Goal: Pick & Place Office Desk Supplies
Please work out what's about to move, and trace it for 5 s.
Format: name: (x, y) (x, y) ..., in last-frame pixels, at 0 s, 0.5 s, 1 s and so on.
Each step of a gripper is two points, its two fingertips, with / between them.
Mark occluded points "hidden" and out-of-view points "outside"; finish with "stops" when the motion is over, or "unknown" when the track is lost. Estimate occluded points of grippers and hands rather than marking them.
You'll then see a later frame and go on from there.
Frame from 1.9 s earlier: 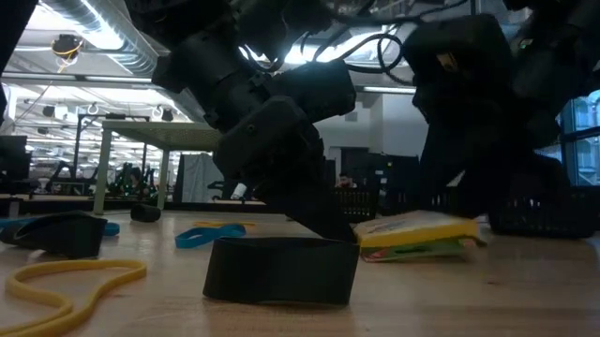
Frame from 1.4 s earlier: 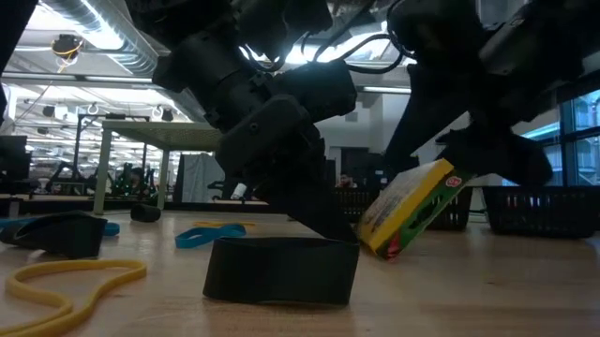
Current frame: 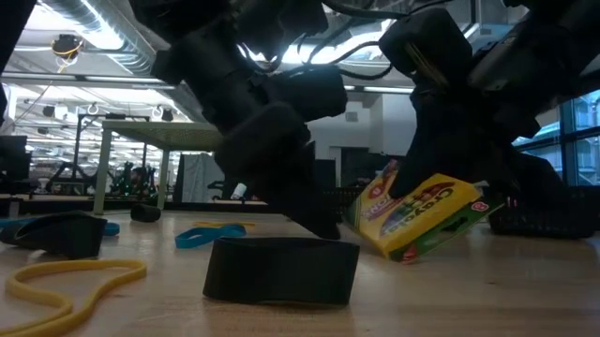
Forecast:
yellow Crayola crayon box: (420, 212) (406, 163) (385, 134) (366, 150) (353, 162) (346, 174) hidden hidden hidden hidden hidden
robot's left gripper: (332, 234)/(335, 241) (282, 162)/(281, 166) (234, 98)/(235, 101) (220, 82)/(222, 84) (217, 83)/(219, 86) (216, 83)/(217, 86) (217, 83)/(218, 86) (215, 83)/(215, 88) (195, 102)/(196, 104) (162, 166)/(151, 166) (215, 156)/(207, 147)
robot's right gripper: (398, 198)/(403, 203) (389, 153)/(393, 157) (367, 116)/(370, 119) (359, 131)/(363, 134) (347, 160)/(351, 162) (339, 164)/(344, 167) (339, 168)/(343, 171) (334, 165)/(349, 175) (333, 152)/(350, 162) (347, 121)/(359, 132) (355, 111)/(367, 124)

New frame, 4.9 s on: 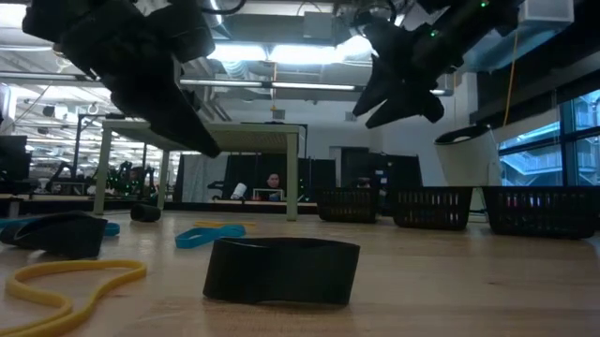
blue rubber band: (210, 236) (210, 236) (213, 224) (216, 209) (219, 194) (263, 61) (273, 6) (275, 5) (284, 9) (307, 15) (331, 20)
robot's left gripper: (217, 156)/(209, 148) (215, 169)/(204, 164) (218, 236)/(207, 244) (207, 254)/(204, 256) (245, 170)/(245, 170) (284, 29)/(285, 29) outside outside outside outside (291, 0)/outside
robot's right gripper: (355, 115)/(366, 127) (373, 87)/(379, 106) (382, 75)/(388, 95) (379, 76)/(386, 95) (379, 76)/(386, 95) (362, 47)/(369, 70) outside outside outside outside (293, 12)/(293, 12)

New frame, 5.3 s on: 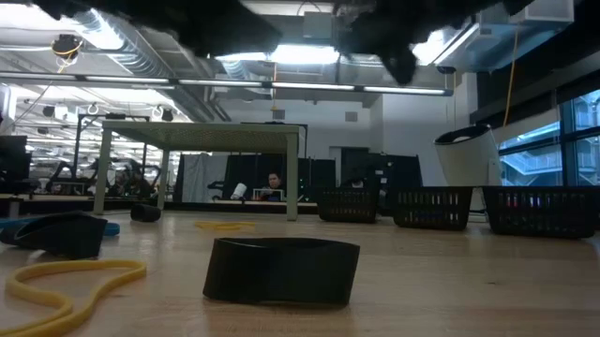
blue rubber band: (345, 23) (497, 133) (533, 158) (534, 167) hidden hidden hidden hidden hidden hidden hidden
wide black rubber band: (62, 235) (62, 235) (62, 235) (62, 235) (62, 235) (62, 235) (66, 235) (141, 183) (270, 77) (259, 25) hidden
robot's left gripper: (277, 48)/(282, 39) (259, 72)/(261, 62) (236, 115)/(240, 109) (198, 155)/(189, 141) (100, 198)/(51, 184) (128, 202)/(69, 192) (110, 250)/(65, 255) (170, 187)/(169, 187) (282, 78)/(282, 78) (333, 11)/(333, 10) outside
robot's right gripper: (338, 51)/(338, 51) (499, 140)/(499, 140) (522, 155)/(523, 156) (527, 161)/(533, 162) (523, 162)/(532, 160) (518, 161)/(528, 160) (515, 161)/(525, 159) (513, 160)/(523, 160) (447, 136)/(454, 144) (375, 2)/(364, 21) outside

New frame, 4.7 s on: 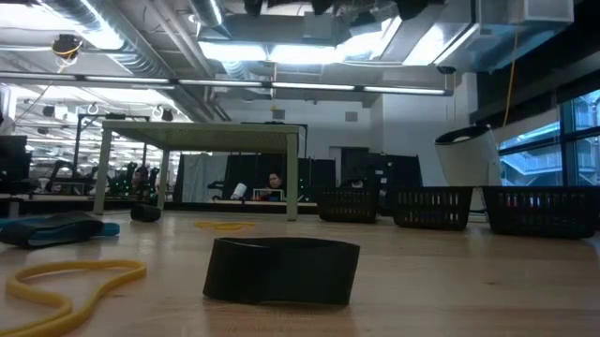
wide black rubber band: (255, 4) hidden hidden hidden hidden hidden hidden hidden (419, 61) (531, 153) (538, 195)
robot's left gripper: outside outside outside outside outside outside outside outside outside (312, 14)/outside (240, 96)/(241, 84)
robot's right gripper: outside outside outside outside outside outside outside outside (417, 50)/(417, 50) (519, 147)/(519, 147) (535, 187)/(538, 185)

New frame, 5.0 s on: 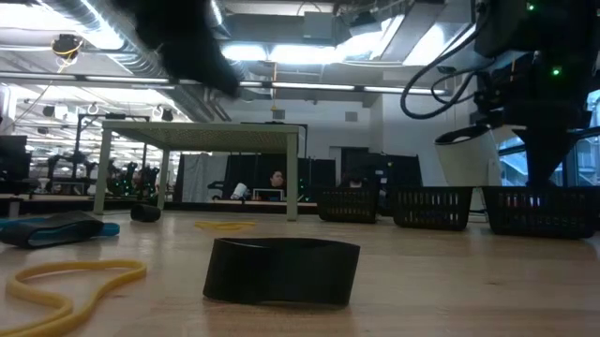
blue rubber band: (82, 229) (82, 229) (82, 229) (85, 228) (84, 228) (81, 229) (96, 221) (125, 206) hidden hidden hidden
robot's left gripper: (240, 96)/(241, 84) (83, 193)/(68, 186) (73, 223)/(61, 226) (78, 227)/(64, 228) (96, 220)/(82, 222) (93, 236)/(77, 244) (90, 242)/(90, 242) (194, 128)/(194, 128) outside outside outside
robot's right gripper: (535, 187)/(538, 185) (527, 188)/(537, 184) (517, 186)/(528, 184) (516, 186)/(526, 184) (510, 184)/(521, 184) (505, 183)/(516, 183) (505, 183)/(515, 183) (493, 165)/(504, 169) (383, 66)/(389, 84) outside outside

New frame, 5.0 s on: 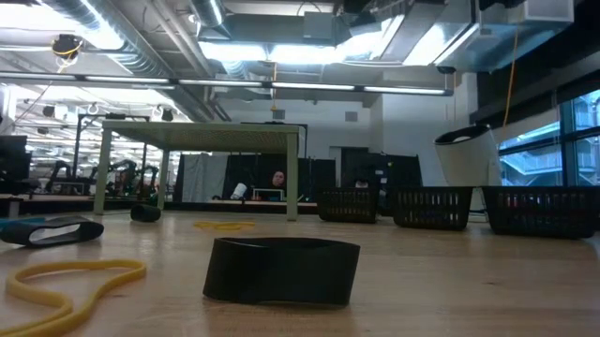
teal rubber band: (15, 225) (15, 225) (15, 225) (15, 225) (15, 225) (15, 225) (15, 225) (15, 225) (18, 225) (106, 155) (176, 99)
robot's left gripper: outside outside outside (290, 9)/outside (223, 95)/(227, 87) (190, 120)/(192, 117) (87, 160)/(73, 161) (26, 214)/(9, 225) (30, 228)/(22, 235) (84, 196)/(84, 196) (217, 52)/(217, 52)
robot's right gripper: outside outside outside (354, 22)/(354, 22) (478, 137)/(478, 137) (508, 164)/(509, 164) (525, 170)/(527, 168) (524, 170)/(526, 168) (523, 170)/(525, 168) (523, 170)/(526, 168) (428, 95)/(433, 111)

